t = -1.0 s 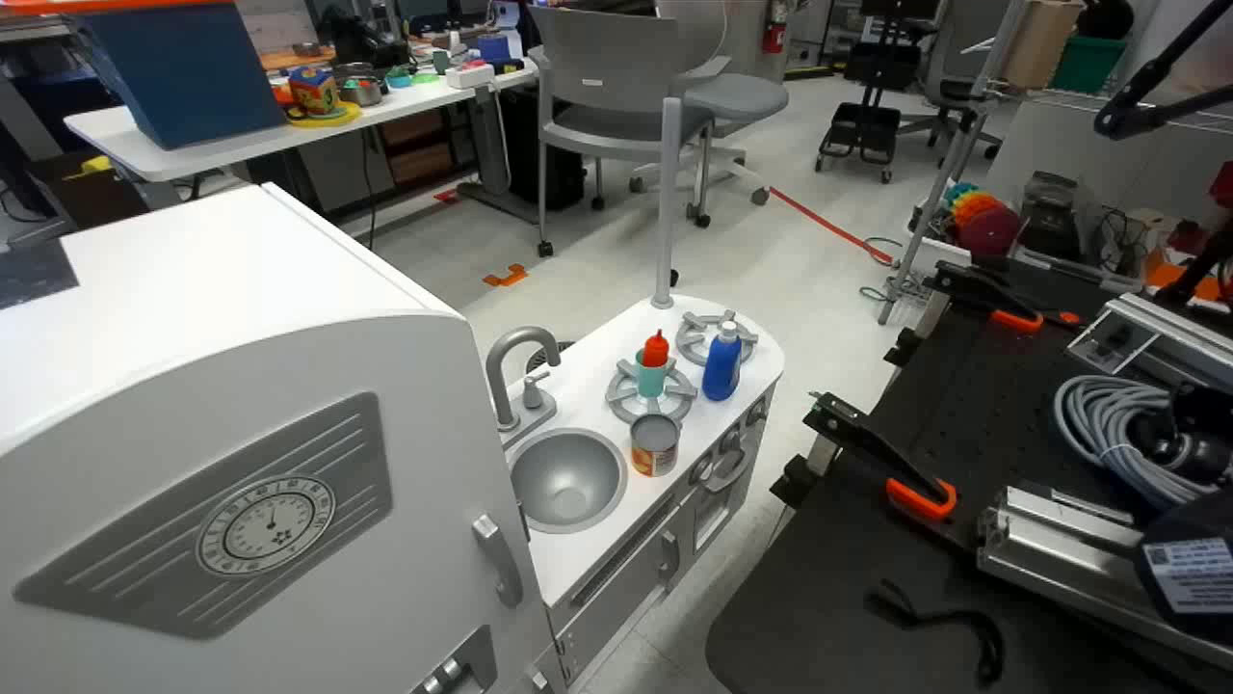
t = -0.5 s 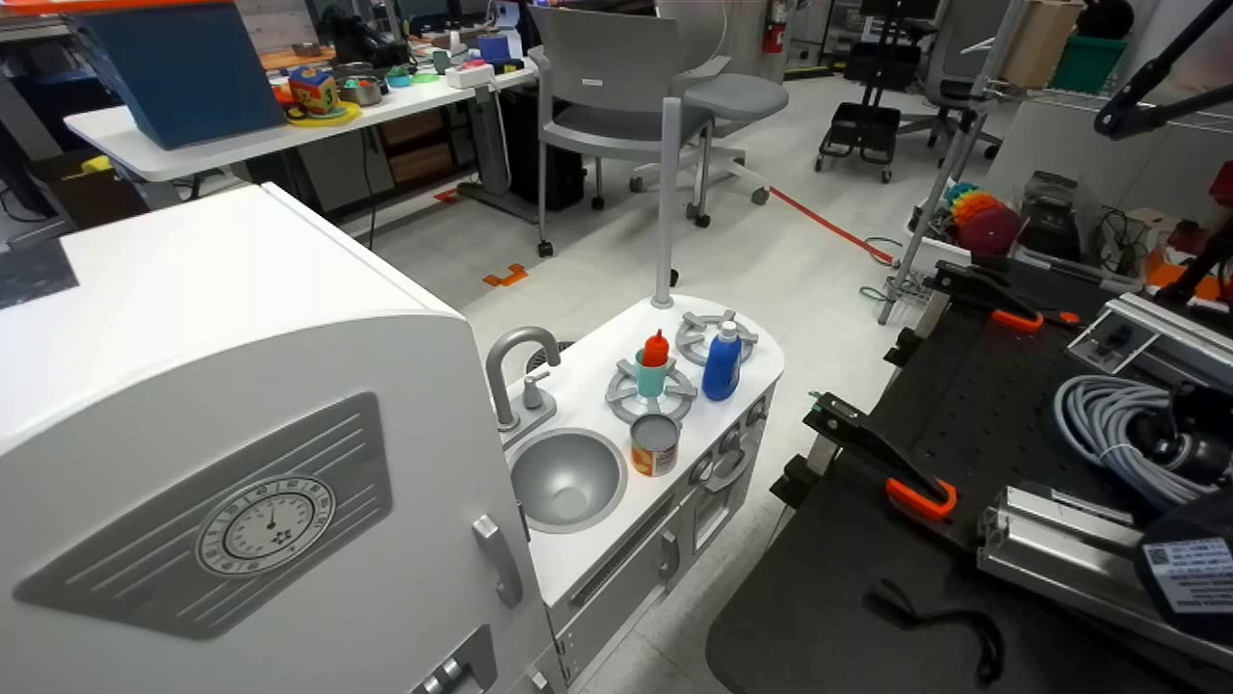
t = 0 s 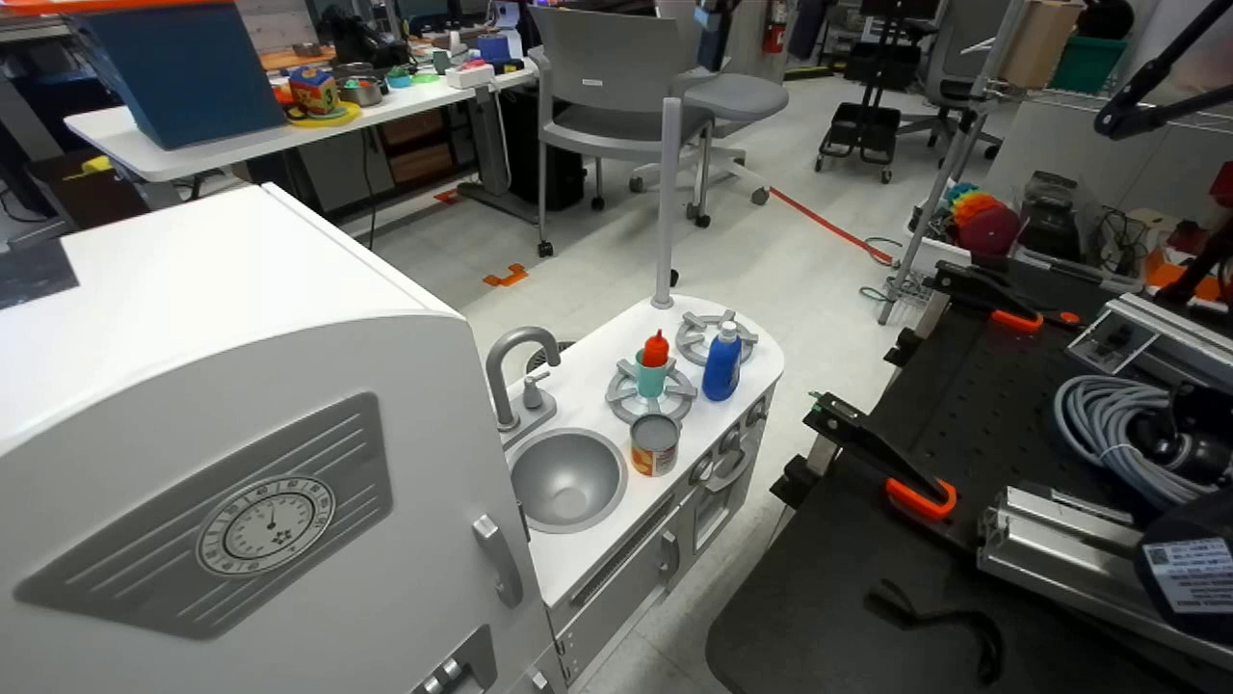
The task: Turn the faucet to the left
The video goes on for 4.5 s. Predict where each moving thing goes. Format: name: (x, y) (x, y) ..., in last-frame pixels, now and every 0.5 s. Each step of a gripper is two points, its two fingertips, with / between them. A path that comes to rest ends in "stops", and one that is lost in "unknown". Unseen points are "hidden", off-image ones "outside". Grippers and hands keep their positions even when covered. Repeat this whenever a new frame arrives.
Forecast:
black robot gripper: (628, 58)/(707, 62) (608, 148)/(689, 138) (569, 229)/(641, 209) (566, 299)/(626, 265) (564, 346)/(610, 308) (544, 362)/(576, 342) (532, 379)/(554, 371) (533, 398)/(552, 393) (524, 448)/(541, 446) (523, 481)/(539, 481)

